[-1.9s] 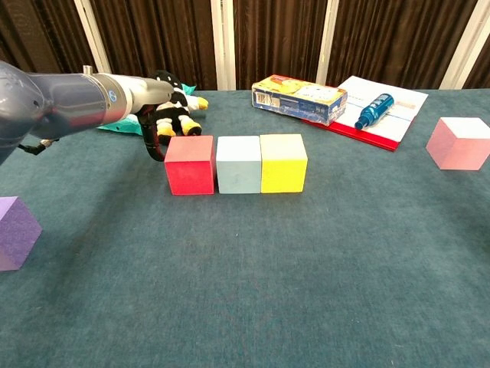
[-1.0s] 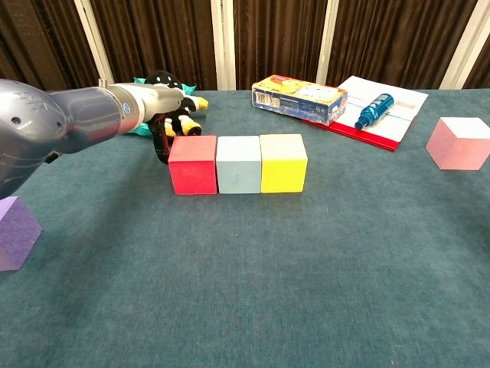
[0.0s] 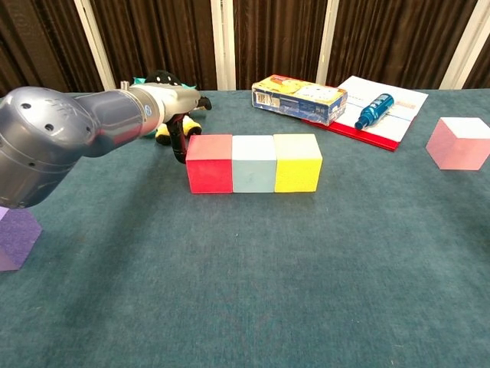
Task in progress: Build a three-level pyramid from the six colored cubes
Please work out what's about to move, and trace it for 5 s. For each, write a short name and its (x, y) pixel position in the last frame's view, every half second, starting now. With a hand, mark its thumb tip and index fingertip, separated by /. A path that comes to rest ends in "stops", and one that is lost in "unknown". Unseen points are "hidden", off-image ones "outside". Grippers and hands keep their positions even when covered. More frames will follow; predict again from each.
green cube: hidden hidden hidden hidden hidden hidden hidden hidden hidden (487, 170) (400, 112)
left robot hand: (185, 162)/(209, 108) (174, 160)/(198, 106) (153, 152)/(174, 94) (78, 121)/(92, 47) (10, 109)/(21, 18) outside outside outside outside outside outside
right robot hand: outside outside outside outside outside outside outside outside outside (488, 178)/(469, 109) (399, 119)/(363, 55)

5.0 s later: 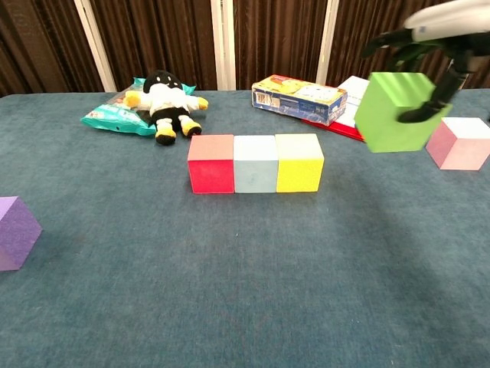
green cube: (400, 112) (326, 112) (287, 117) (277, 122) (277, 123) (280, 122) (286, 120) (290, 123) (289, 126) stops
right robot hand: (399, 119)/(363, 55) (315, 117)/(298, 61) (272, 121)/(265, 71) (263, 124)/(257, 76) (263, 126)/(257, 78) (266, 126)/(259, 78) (272, 124)/(263, 76) (276, 126)/(266, 79) (275, 130)/(265, 83) (274, 132)/(264, 85) (273, 132)/(262, 87)

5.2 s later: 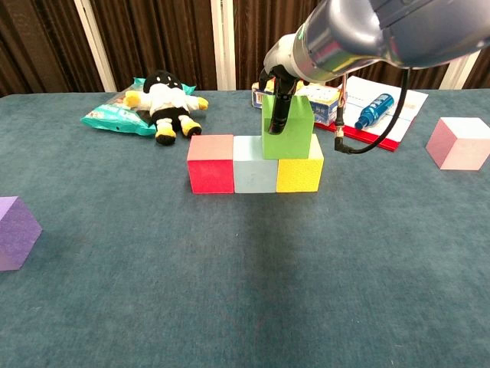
purple cube: (5, 233) (5, 233) (5, 233) (5, 233) (5, 233) (5, 233) (5, 233) (6, 232) (21, 195) (67, 134) (138, 107)
left robot hand: outside outside outside outside outside outside outside (0, 245)/(11, 169) (1, 207)/(30, 129) (43, 142)/(76, 66) (122, 110)/(146, 44)
right robot hand: (273, 133)/(261, 89) (272, 126)/(259, 81) (319, 106)/(304, 50) (386, 88)/(371, 21) outside outside outside outside outside outside outside

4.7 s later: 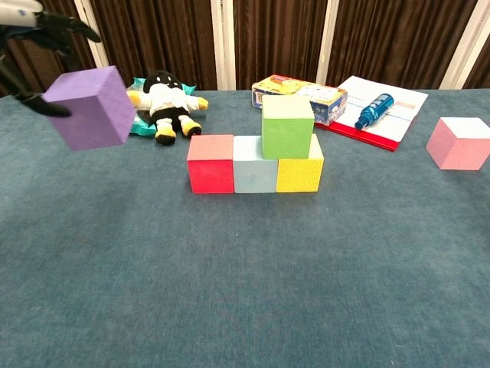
purple cube: (91, 108) (170, 107) (200, 115) (214, 120) (222, 123) (227, 126) (228, 127) (229, 127) (234, 126) (237, 127) (238, 127)
left robot hand: (70, 114)/(100, 41) (157, 107)/(178, 46) (192, 116)/(212, 59) (206, 121)/(226, 65) (215, 124)/(233, 70) (220, 127)/(237, 72) (222, 128)/(238, 73) (223, 128)/(240, 73) (227, 128)/(244, 72) (231, 128)/(247, 73) (233, 129)/(248, 74)

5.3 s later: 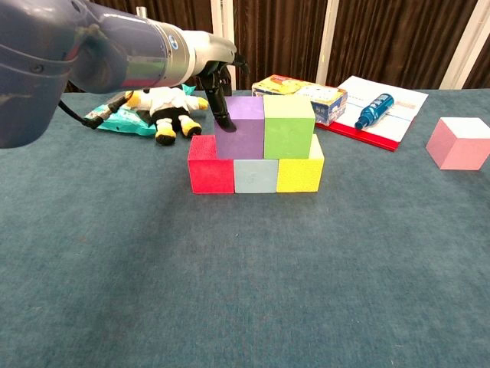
left robot hand: (234, 130)/(248, 74) (231, 134)/(249, 77) (226, 136)/(245, 76) (197, 120)/(216, 55) (158, 97)/(176, 25) (38, 92)/(43, 11) outside outside outside outside outside
right robot hand: outside outside outside outside outside outside outside (473, 145)/(455, 93) (464, 150)/(445, 105) (454, 139)/(435, 105) (456, 136)/(438, 101)

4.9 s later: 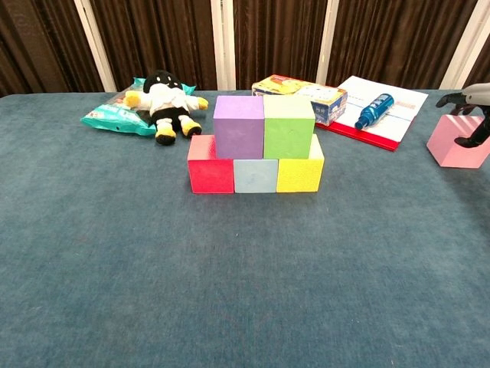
pink cube: (462, 141) (461, 120) (459, 63) (420, 25) (344, 35) (291, 45) (285, 52) (275, 61) (273, 70) (273, 75) (275, 81)
right robot hand: (456, 140)/(437, 106) (459, 117)/(442, 81) (464, 60)/(440, 15) (423, 10)/(398, 0) (336, 21)/(319, 0) (275, 34)/(263, 0) (266, 45)/(252, 0) (254, 54)/(242, 10) (252, 61)/(241, 18) (250, 65)/(244, 22) (251, 71)/(247, 25)

